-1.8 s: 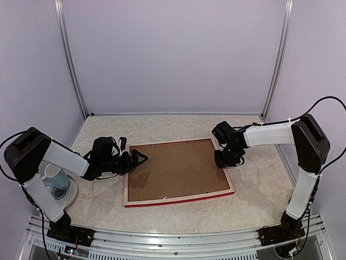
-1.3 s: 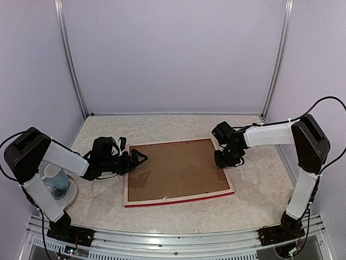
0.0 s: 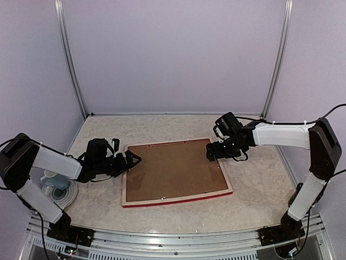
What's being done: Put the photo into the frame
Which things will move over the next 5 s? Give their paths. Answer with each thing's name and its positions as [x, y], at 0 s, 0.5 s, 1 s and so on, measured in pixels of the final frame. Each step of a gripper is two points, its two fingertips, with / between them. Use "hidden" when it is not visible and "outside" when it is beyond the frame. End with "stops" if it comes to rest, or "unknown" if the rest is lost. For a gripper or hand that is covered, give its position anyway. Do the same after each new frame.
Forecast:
robot's left gripper: [128, 167]/[140, 159] [121, 158]/[135, 155] [137, 153]/[154, 162] [145, 149]/[165, 161] [148, 145]/[171, 159] [159, 145]/[181, 163] [177, 165]/[189, 190] [177, 180]/[183, 202] [179, 190]/[182, 206] [179, 195]/[181, 205] [180, 197]/[181, 201]
robot's right gripper: [208, 156]/[227, 154] [217, 168]/[236, 165] [222, 161]/[241, 158] [225, 163]/[244, 159] [225, 164]/[244, 159] [225, 164]/[244, 160] [224, 168]/[242, 164] [225, 169]/[243, 165] [226, 170]/[244, 166] [226, 172]/[244, 168] [225, 173]/[243, 169]

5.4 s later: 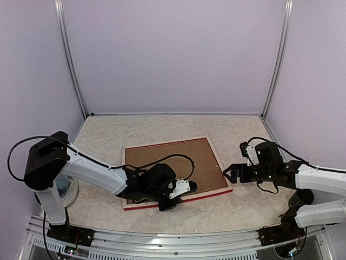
red picture frame with photo: [172, 170] [172, 168] [171, 170] [170, 170] [170, 167] [171, 166] [172, 166] [172, 166] [173, 167] [173, 161] [172, 151]
robot's left gripper: [180, 197]/[181, 201] [182, 194]/[183, 197] [182, 194]/[183, 197] [181, 193]/[182, 196] [180, 181]/[185, 197] [181, 179]/[192, 204] [178, 188]/[184, 203] [179, 187]/[181, 193] [179, 187]/[181, 191] [180, 179]/[182, 183] [179, 164]/[181, 169]
robot's right gripper: [224, 172]/[241, 172] [224, 176]/[239, 179] [224, 175]/[231, 183] [226, 179]/[227, 184] [226, 177]/[226, 180] [230, 175]/[230, 178] [230, 175]/[231, 178] [230, 175]/[231, 179] [230, 174]/[231, 180] [235, 154]/[237, 166] [239, 146]/[245, 155]

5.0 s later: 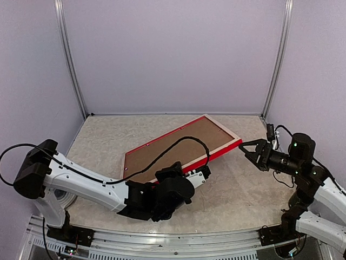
red picture frame with photo: [172, 151] [171, 142] [169, 132] [166, 124] [164, 120] [162, 119] [155, 120] [151, 126] [155, 132] [164, 139] [174, 146]
robot's left gripper: [179, 163]/[181, 168] [179, 152]/[182, 157] [174, 130]/[178, 134] [164, 117]/[169, 120] [162, 114]/[168, 117] [154, 108]/[160, 110] [135, 106]/[140, 105] [127, 112]/[131, 110] [126, 117]/[129, 115] [137, 125]/[140, 123] [147, 132]/[150, 129]
robot's right gripper: [240, 145]/[246, 153] [266, 120]/[276, 129] [248, 146]/[261, 154] [242, 151]/[253, 159] [239, 154]/[251, 162] [237, 155]/[248, 163] [233, 156]/[245, 164] [229, 153]/[241, 161] [226, 153]/[238, 161] [224, 155]/[236, 162] [216, 151]/[228, 157]

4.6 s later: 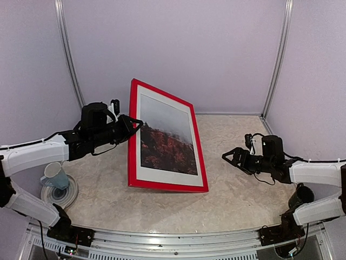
red picture frame with photo: [167, 141] [177, 148] [180, 155] [182, 159] [181, 160] [181, 162] [180, 165] stops
robot's left gripper: [139, 126]/[142, 123] [149, 134]/[151, 132] [152, 144]/[154, 141] [152, 149]/[155, 147] [151, 152]/[155, 149] [147, 156]/[155, 153] [145, 161]/[155, 157] [142, 162]/[155, 158] [142, 159]/[156, 155] [140, 155]/[155, 151] [132, 141]/[151, 136]
robot's right gripper: [223, 156]/[235, 163] [213, 149]/[225, 155] [206, 151]/[216, 157] [206, 153]/[216, 160] [206, 153]/[216, 160] [206, 153]/[216, 160] [206, 153]/[216, 160] [205, 154]/[215, 160] [205, 154]/[215, 160] [209, 151]/[221, 156] [222, 144]/[237, 147]

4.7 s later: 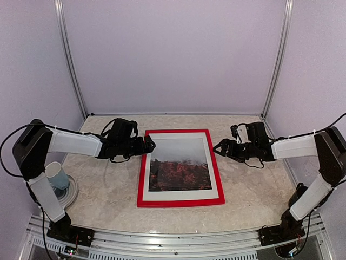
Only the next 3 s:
robot's left gripper: [137, 150]/[155, 145] [121, 134]/[141, 130] [90, 138]/[109, 136] [61, 141]/[79, 135] [63, 144]/[81, 139] [65, 143]/[83, 139] [66, 143]/[83, 139]
robot's right gripper: [213, 149]/[226, 154] [234, 138]/[251, 139] [251, 145]/[270, 141] [266, 140]/[286, 139] [273, 140]/[292, 141] [274, 137]/[294, 138] [279, 135]/[299, 136]

